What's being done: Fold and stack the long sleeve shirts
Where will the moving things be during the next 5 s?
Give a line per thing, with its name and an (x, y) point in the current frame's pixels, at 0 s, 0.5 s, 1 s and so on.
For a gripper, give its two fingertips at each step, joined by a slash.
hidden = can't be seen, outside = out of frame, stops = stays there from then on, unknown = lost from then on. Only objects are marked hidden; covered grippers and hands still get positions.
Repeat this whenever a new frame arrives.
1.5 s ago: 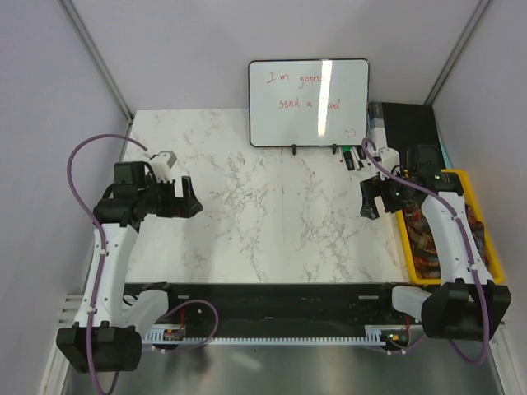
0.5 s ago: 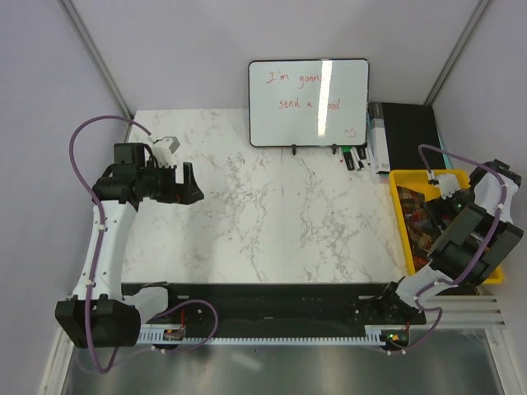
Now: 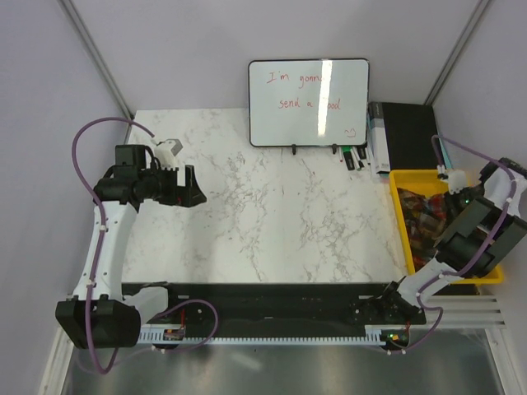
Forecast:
plaid long sleeve shirt: (441, 232) (371, 230) (301, 228) (281, 228) (281, 228) (277, 218) (265, 206) (277, 206) (296, 215) (309, 226) (316, 234)
robot's left gripper: (183, 195)/(205, 198) (177, 178)/(201, 181) (163, 170)/(186, 175) (183, 203)/(196, 214) (202, 245)/(207, 266) (191, 229)/(191, 229) (130, 175)/(130, 175) (172, 203)/(172, 203) (281, 266)/(281, 266) (264, 178)/(270, 204) (246, 193)/(247, 217)
robot's right gripper: (448, 230)/(448, 230) (408, 123)/(408, 123) (328, 151)/(346, 138) (299, 199)/(309, 189) (298, 241)/(306, 231) (306, 229)/(306, 229) (330, 199)/(330, 199) (322, 183)/(322, 183) (321, 160)/(321, 160) (315, 160)/(315, 160) (319, 175)/(319, 175)

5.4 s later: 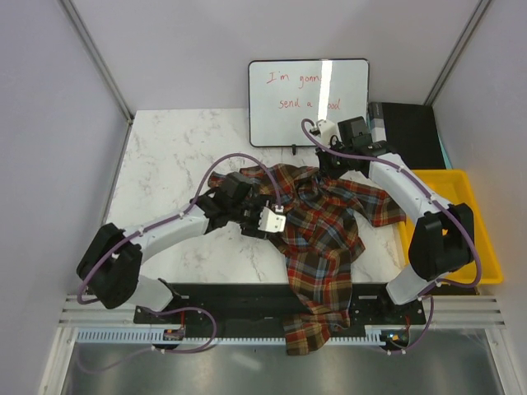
plaid long sleeve shirt: (317, 235) (317, 235) (301, 231) (296, 231) (296, 231) (295, 222) (292, 224) (289, 229) (287, 233) (287, 233) (290, 210)
robot's left gripper: (271, 208)/(267, 229) (263, 207)/(263, 207) (206, 169)/(206, 169) (198, 158)/(198, 158) (198, 159)/(198, 159) (196, 161)/(196, 161) (195, 163)/(195, 163) (193, 164)/(193, 164) (191, 165)/(191, 165) (191, 165)/(191, 165) (187, 164)/(187, 164)
robot's right gripper: (320, 175)/(320, 175) (321, 176)/(321, 176) (318, 193)/(329, 183) (354, 212)/(369, 196) (375, 223)/(388, 205) (398, 141)/(398, 141) (360, 130)/(360, 130) (330, 215)/(339, 192) (333, 193)/(344, 185) (324, 180)/(340, 178) (328, 173)/(328, 173)

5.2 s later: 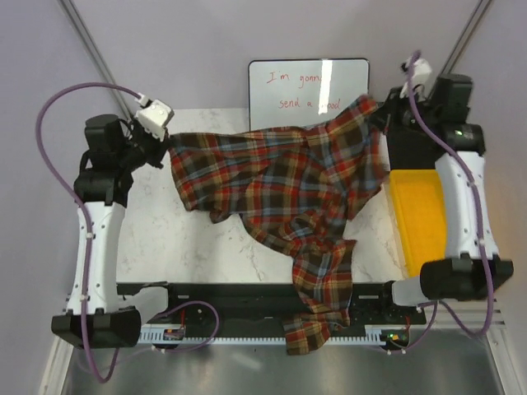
plaid long sleeve shirt: (291, 191) (331, 151) (339, 200) (275, 239) (273, 238) (273, 238) (273, 238) (273, 238) (273, 237) (273, 234) (272, 232)
robot's left gripper: (172, 140)/(172, 140) (112, 122)/(112, 122) (90, 117)/(90, 117) (181, 155)/(181, 155) (177, 151)/(196, 162) (195, 174)/(209, 199) (203, 188)/(214, 212) (199, 184)/(212, 206) (198, 140)/(210, 157) (203, 146)/(210, 160) (200, 150)/(205, 162)
robot's right gripper: (365, 119)/(365, 119) (477, 74)/(477, 74) (511, 70)/(511, 70) (337, 137)/(337, 137) (322, 144)/(344, 136) (357, 191)/(373, 184) (363, 225)/(372, 222) (365, 210)/(365, 210) (355, 153)/(355, 153) (350, 109)/(350, 109) (347, 103)/(347, 103)

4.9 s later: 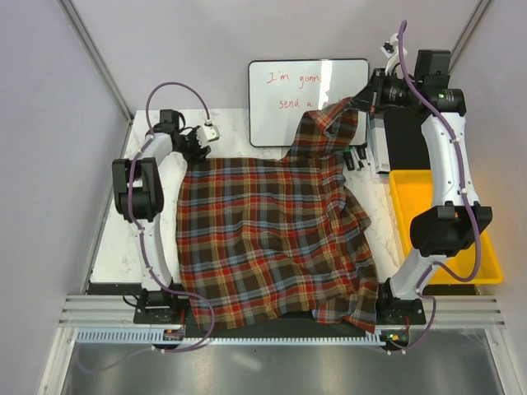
plaid long sleeve shirt: (273, 232) (271, 230) (256, 218) (251, 215) (253, 231) (254, 236) stops
robot's left gripper: (201, 149)/(206, 160) (194, 162)/(194, 162) (155, 143)/(155, 143) (159, 149)/(159, 149) (160, 181)/(160, 181) (162, 212)/(162, 212) (157, 204)/(161, 214) (188, 183)/(200, 209) (184, 194)/(199, 209) (154, 174)/(170, 182) (150, 184)/(167, 190)
robot's right gripper: (348, 104)/(348, 104) (330, 101)/(330, 101) (303, 80)/(303, 80) (316, 91)/(316, 91) (342, 143)/(342, 143) (334, 170)/(334, 170) (318, 196)/(318, 196) (264, 199)/(264, 199) (249, 220)/(253, 212) (310, 171)/(323, 163) (328, 169)/(335, 165)

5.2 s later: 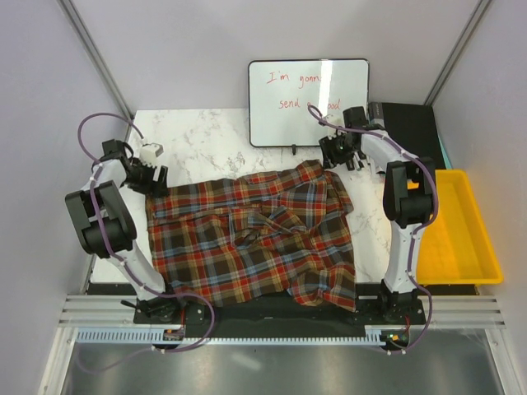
plaid long sleeve shirt: (254, 237) (254, 237) (262, 238) stops
robot's left gripper: (151, 189)/(168, 194) (154, 192)/(170, 197) (162, 175)/(176, 181) (175, 180)/(188, 189) (276, 199)/(276, 220) (335, 232)/(336, 253) (327, 237)/(330, 250) (323, 252)/(323, 252) (324, 252)/(324, 252) (274, 241)/(273, 271) (255, 258)/(252, 283)
robot's right gripper: (324, 167)/(333, 163) (327, 173)/(327, 173) (348, 181)/(349, 181) (347, 164)/(354, 162) (342, 171)/(347, 169) (349, 176)/(354, 175) (347, 176)/(352, 175) (346, 177)/(351, 176) (346, 175)/(351, 174) (348, 163)/(355, 161) (331, 171)/(336, 169)

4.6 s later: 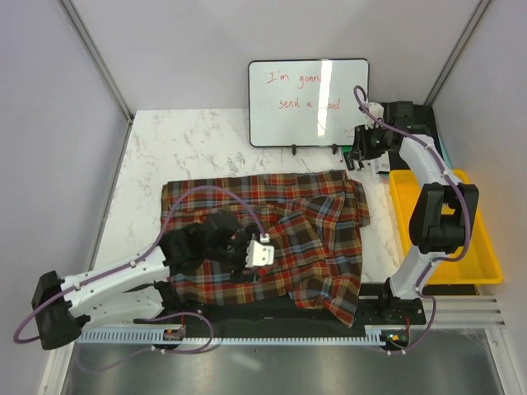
robot's left gripper: (262, 245)/(260, 276) (258, 259)/(255, 283) (262, 262)/(262, 264) (242, 203)/(242, 203) (223, 210)/(223, 210) (238, 215)/(238, 215) (249, 257)/(249, 257) (251, 222)/(251, 222) (221, 200)/(221, 200) (199, 202)/(199, 202) (185, 203)/(189, 203)
robot's right gripper: (348, 158)/(354, 156) (330, 173)/(335, 171) (318, 186)/(322, 184) (319, 198)/(323, 195) (321, 197)/(331, 186) (309, 194)/(315, 186) (288, 213)/(290, 209) (295, 235)/(299, 228) (316, 189)/(325, 177) (316, 194)/(325, 183) (317, 189)/(326, 179)

